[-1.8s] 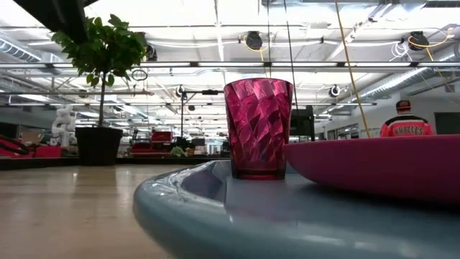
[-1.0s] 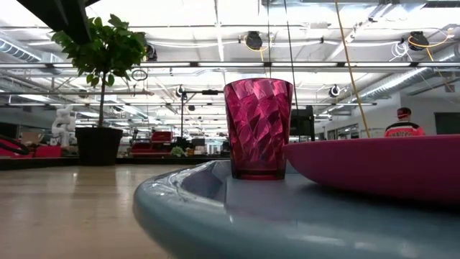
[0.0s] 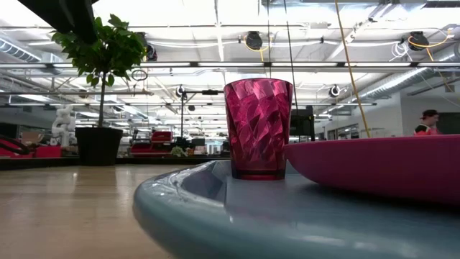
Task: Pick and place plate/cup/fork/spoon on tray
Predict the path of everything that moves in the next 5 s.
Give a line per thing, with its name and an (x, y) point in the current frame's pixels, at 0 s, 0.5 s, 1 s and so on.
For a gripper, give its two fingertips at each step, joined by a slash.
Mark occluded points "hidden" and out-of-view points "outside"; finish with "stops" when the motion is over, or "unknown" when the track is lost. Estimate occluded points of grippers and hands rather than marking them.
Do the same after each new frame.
robot's left gripper: (134, 45)/(119, 36) (156, 50)/(145, 43) (155, 50)/(145, 43) (155, 50)/(146, 42) (155, 50)/(146, 42) (166, 38)/(158, 27) (174, 32)/(167, 20) stops

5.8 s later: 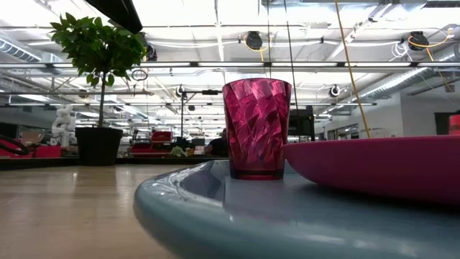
robot's left gripper: (175, 31)/(168, 18) (174, 30)/(167, 17) (170, 45)/(163, 36) (197, 44)/(196, 43) (204, 62)/(207, 64) (189, 47)/(191, 46) (181, 35)/(186, 31) (185, 42)/(189, 39) stops
robot's right gripper: outside outside outside outside (320, 52)/(321, 53) (287, 66)/(290, 68) (286, 120)/(297, 122) (303, 154)/(315, 153) (312, 160)/(323, 159) (314, 165)/(319, 165) (309, 144)/(311, 144)

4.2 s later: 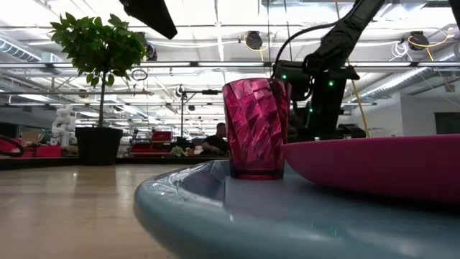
utensil with orange handle: hidden hidden hidden (378, 112) (419, 110) (438, 114) hidden hidden hidden hidden hidden
robot's left gripper: (185, 42)/(189, 39) (185, 42)/(189, 39) (185, 42)/(189, 39) (185, 42)/(189, 39) (185, 42)/(189, 39) (185, 42)/(189, 39) (184, 42)/(189, 39) (184, 42)/(190, 39) (184, 42)/(190, 39) (185, 42)/(190, 39) (193, 35)/(197, 31)
robot's right gripper: (311, 165)/(322, 164) (314, 160)/(317, 160) (313, 136)/(315, 137) (365, 112)/(367, 113) (427, 99)/(430, 100) outside outside outside outside outside outside

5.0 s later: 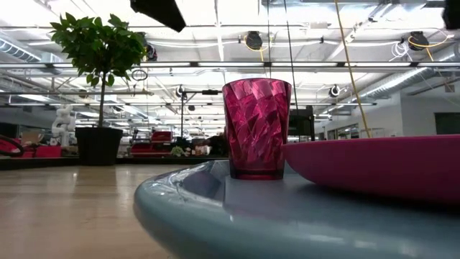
robot's left gripper: (193, 35)/(197, 31) (177, 44)/(180, 43) (188, 74)/(192, 76) (199, 91)/(201, 91) (180, 65)/(180, 62) (172, 70)/(170, 65) (169, 72)/(167, 67) (170, 66)/(167, 60) (170, 68)/(167, 61) (158, 54)/(155, 46) (147, 59)/(142, 53)
robot's right gripper: outside (374, 29)/(373, 32) (329, 29)/(329, 29) (321, 67)/(321, 67) (328, 67)/(328, 67) (340, 76)/(340, 76) (352, 56)/(352, 56) (365, 52)/(365, 52) (368, 50)/(368, 50) (369, 64)/(369, 64) (369, 71)/(369, 71)

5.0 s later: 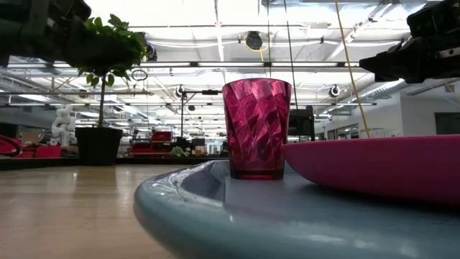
robot's left gripper: (147, 59)/(142, 53) (137, 70)/(137, 69) (134, 97)/(134, 97) (122, 56)/(121, 55) (123, 63)/(122, 62) (125, 68)/(124, 68) stops

